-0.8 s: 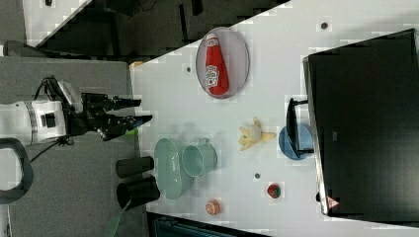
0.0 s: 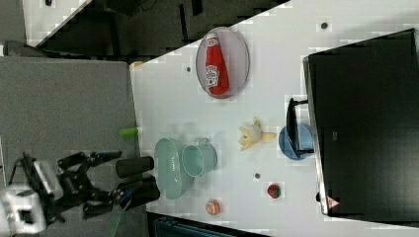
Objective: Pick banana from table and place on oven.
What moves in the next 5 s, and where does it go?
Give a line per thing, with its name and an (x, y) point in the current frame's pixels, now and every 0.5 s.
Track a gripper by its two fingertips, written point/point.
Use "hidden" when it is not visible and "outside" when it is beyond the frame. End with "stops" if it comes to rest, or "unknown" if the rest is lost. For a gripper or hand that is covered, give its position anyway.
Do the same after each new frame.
peeled plush banana: (254, 135) (254, 135) (254, 135) (255, 135) (256, 135) (258, 134) (244, 132) (219, 128) (194, 124) (236, 132) (341, 150)
black robot gripper: (122, 154)/(142, 183) (166, 142)/(184, 168) (210, 130)/(226, 153) (232, 127)/(246, 145) (240, 130)/(251, 143) (248, 133)/(257, 141) (236, 132)/(245, 139) (209, 127)/(219, 136) (182, 123)/(193, 133) (222, 130)/(233, 142) (323, 150)/(334, 162)

